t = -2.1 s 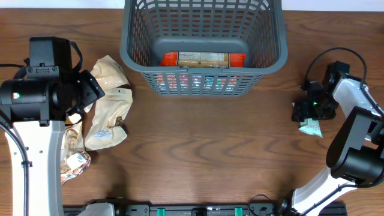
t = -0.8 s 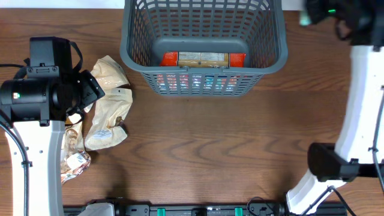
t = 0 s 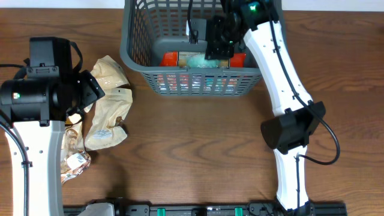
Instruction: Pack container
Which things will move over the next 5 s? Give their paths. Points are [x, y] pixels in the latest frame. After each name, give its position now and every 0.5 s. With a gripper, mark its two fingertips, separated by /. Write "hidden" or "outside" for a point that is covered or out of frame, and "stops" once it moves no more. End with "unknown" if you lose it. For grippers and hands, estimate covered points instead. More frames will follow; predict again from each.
small teal packet: [203, 60] [199, 57] [196, 55] stops
beige pouch with label: [109, 119] [109, 119] [109, 119] [109, 119] [109, 119] [109, 119] [111, 120] [110, 117] [96, 89] [75, 16] [132, 23]
robot's left gripper: [61, 108]/[91, 90] [61, 109]/[91, 91] [58, 107]/[92, 96] [79, 128]/[106, 117] [92, 136]/[117, 125] [96, 121]/[122, 115] [101, 123]/[125, 121] [113, 127]/[115, 127] [98, 99]/[101, 99] [78, 27]/[81, 26] [156, 18]/[159, 18]
robot's right gripper: [206, 58]/[207, 40] [211, 29]/[221, 2] [334, 3]/outside [314, 25]/[350, 22] [304, 33]/[339, 30] [304, 33]/[339, 30] [304, 33]/[339, 30] [304, 34]/[338, 31] [304, 34]/[338, 31] [305, 36]/[339, 32] [321, 39]/[358, 36]

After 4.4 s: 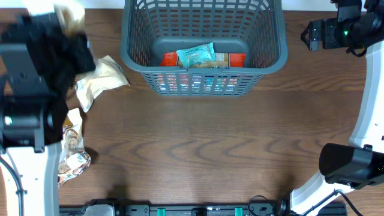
beige pouch with label: [63, 15] [121, 22] [179, 29] [184, 43] [179, 50] stops
robot's left gripper: [74, 45]/[78, 45] [144, 13]/[147, 13] [171, 26]/[173, 28] [178, 44]/[181, 49] [171, 29]/[182, 49] [62, 6]/[103, 20] [40, 55]/[76, 55] [79, 71]/[103, 80] [78, 81]/[101, 90] [81, 83]/[103, 92] [91, 91]/[98, 93]
robot's right gripper: [304, 36]/[338, 32] [315, 38]/[351, 34] [330, 40]/[368, 40] [330, 41]/[367, 40] [329, 41]/[367, 40] [328, 40]/[364, 40] [327, 40]/[363, 39] [327, 40]/[363, 39] [327, 40]/[364, 40] [327, 42]/[363, 41] [326, 44]/[362, 43]

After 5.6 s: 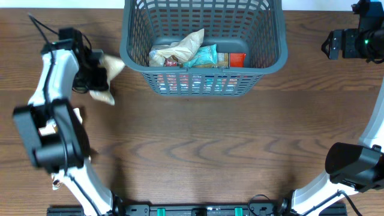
small teal packet: [200, 56] [200, 56] [200, 56] [200, 58] [208, 61] stops
plain beige pouch: [105, 77] [91, 18] [217, 8] [205, 29] [189, 46] [185, 47] stops
white and brown printed snack bag: [64, 147] [64, 147] [64, 147] [64, 147] [64, 147] [64, 147] [64, 147] [65, 147] [68, 146] [70, 145] [80, 128]
robot's left gripper: [99, 85]/[101, 85] [88, 16]/[92, 16] [184, 8]/[186, 11] [179, 36]/[181, 42] [165, 15]/[182, 44] [52, 21]/[97, 36] [12, 114]/[49, 97] [59, 152]/[87, 135] [60, 149]/[90, 139] [66, 154]/[95, 145] [79, 146]/[81, 146]

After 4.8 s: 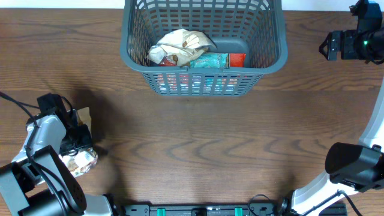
white and brown printed snack bag: [72, 145] [93, 104] [114, 63] [134, 23] [177, 25] [181, 39] stops
robot's left gripper: [74, 149]/[87, 144] [88, 141]/[90, 140] [88, 75]/[90, 74] outside [180, 16]/[180, 17] [169, 18]/[182, 43] outside/[117, 13] [36, 47]/[80, 44] [63, 112]/[101, 106] [70, 133]/[109, 128] [71, 132]/[109, 128]
robot's right gripper: [322, 48]/[357, 48] [322, 48]/[357, 48] [322, 48]/[357, 47] [322, 49]/[357, 48] [322, 49]/[357, 48] [322, 49]/[357, 48] [333, 24]/[371, 21] [335, 29]/[374, 32] [296, 84]/[335, 83] [291, 136]/[330, 137] [290, 148]/[329, 150]

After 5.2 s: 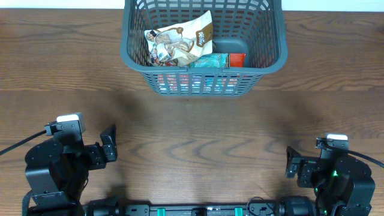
robot's left gripper: [71, 132]/[109, 128] [71, 132]/[109, 128] [71, 132]/[109, 128] [71, 133]/[109, 128] [71, 133]/[109, 128] [71, 133]/[109, 128] [71, 133]/[109, 128] [71, 133]/[109, 128] [74, 133]/[114, 132] [72, 115]/[110, 112] [77, 117]/[112, 112]
robot's right gripper: [290, 148]/[329, 150] [290, 148]/[329, 150] [293, 130]/[333, 130] [281, 111]/[317, 112] [276, 119]/[309, 121] [267, 122]/[299, 119] stops

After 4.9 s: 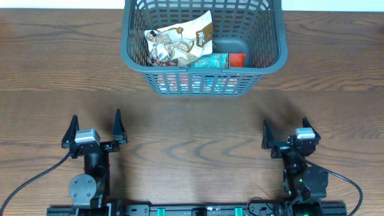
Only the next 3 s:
robot's left gripper: [77, 116]/[113, 111] [83, 125]/[116, 119] [92, 122]/[125, 122] [96, 121]/[130, 123] stops

